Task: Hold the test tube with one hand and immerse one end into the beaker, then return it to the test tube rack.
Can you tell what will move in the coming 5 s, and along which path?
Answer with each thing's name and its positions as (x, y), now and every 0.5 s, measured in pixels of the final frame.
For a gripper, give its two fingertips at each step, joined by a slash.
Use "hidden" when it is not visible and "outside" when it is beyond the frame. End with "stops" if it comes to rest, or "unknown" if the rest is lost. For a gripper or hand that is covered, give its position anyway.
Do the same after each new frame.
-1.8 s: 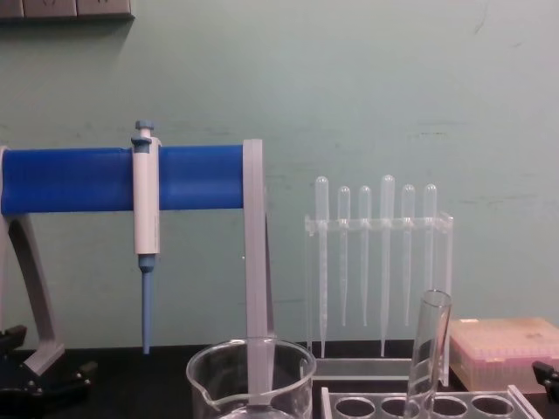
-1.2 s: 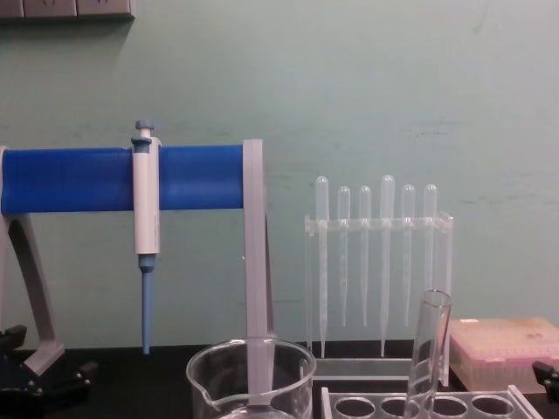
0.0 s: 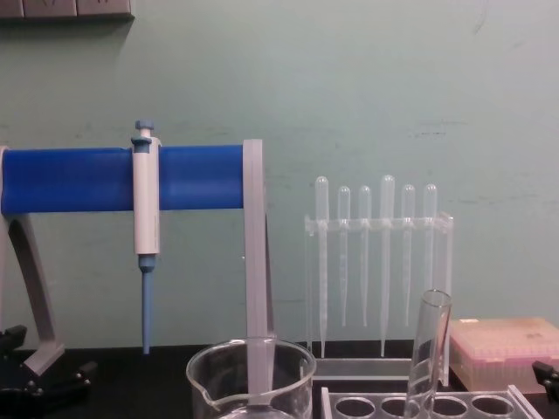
robot's right gripper: (543, 373)/outside (543, 373)/outside (539, 355)/outside (532, 321)/outside (531, 372)/outside (506, 402)/(512, 328) (456, 393)/(463, 323) (401, 387)/(415, 321) (397, 387)/(411, 324) (400, 369)/(407, 336) (406, 359)/(409, 343)

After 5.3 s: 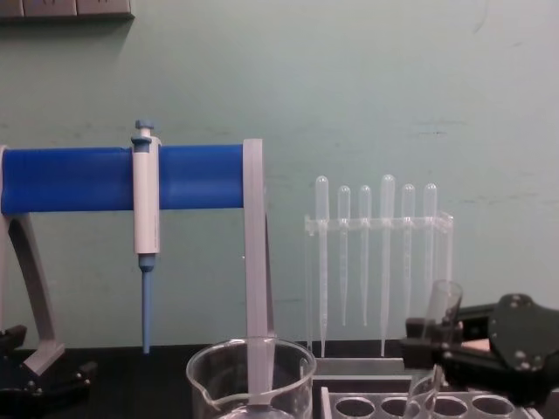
glass test tube: (426, 376) (424, 299) (422, 230) (421, 214) (420, 210) stops
robot's right gripper: (409, 355)/(412, 339) (411, 256)/(413, 244) (407, 171)/(409, 164) (403, 157)/(405, 150) stops

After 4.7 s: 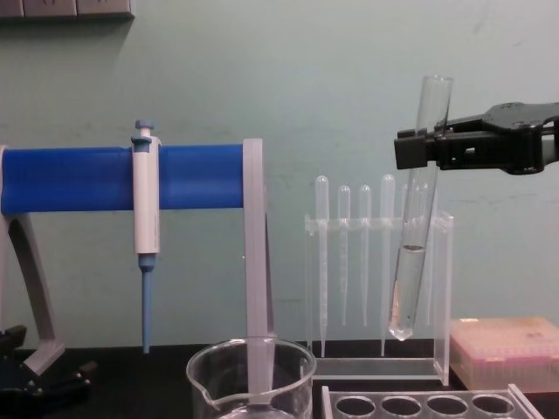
glass test tube: (419, 208) (419, 208) (419, 208) (409, 203) (370, 195) (311, 195) (274, 228) (270, 305) (272, 347) (273, 369) (272, 378)
robot's right gripper: (403, 157)/(405, 150) (403, 157)/(405, 150) (403, 157)/(405, 150) (400, 157)/(402, 149) (358, 130)/(360, 123) (284, 120)/(288, 114) (248, 173)/(253, 165) (250, 259)/(254, 247) (248, 312)/(253, 297) (250, 340)/(255, 325) (246, 355)/(253, 340)

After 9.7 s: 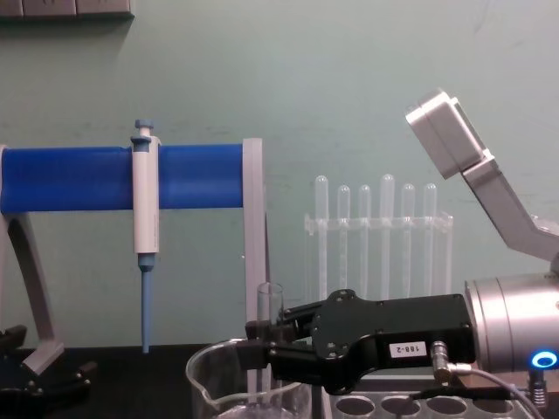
glass test tube: (272, 381) (272, 381) (272, 381) (271, 376) (270, 364) (271, 305) (296, 228) (374, 218) (430, 258) (440, 294) (437, 321)
robot's right gripper: (246, 354)/(253, 339) (246, 354)/(253, 339) (246, 354)/(253, 339) (246, 354)/(253, 339) (247, 353)/(253, 338) (247, 258)/(254, 245) (267, 174)/(275, 164) (364, 159)/(370, 148) (417, 214)/(422, 201) (424, 248)/(429, 235) (419, 280)/(424, 266)

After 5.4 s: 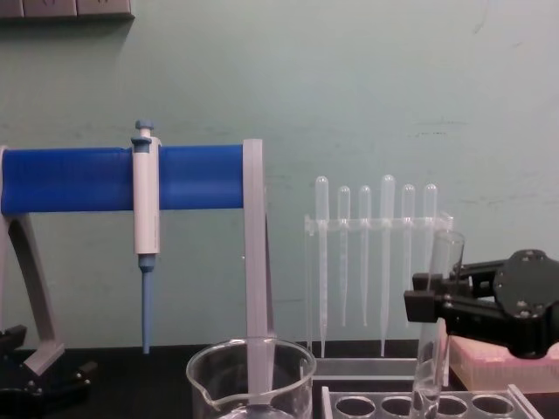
glass test tube: (432, 342) (430, 361) (430, 370) (433, 377) stops
robot's right gripper: (414, 306)/(420, 292) (411, 337)/(417, 322) (410, 342)/(416, 326) (401, 352)/(418, 310) (424, 220)/(467, 175) (556, 212)/outside outside outside stops

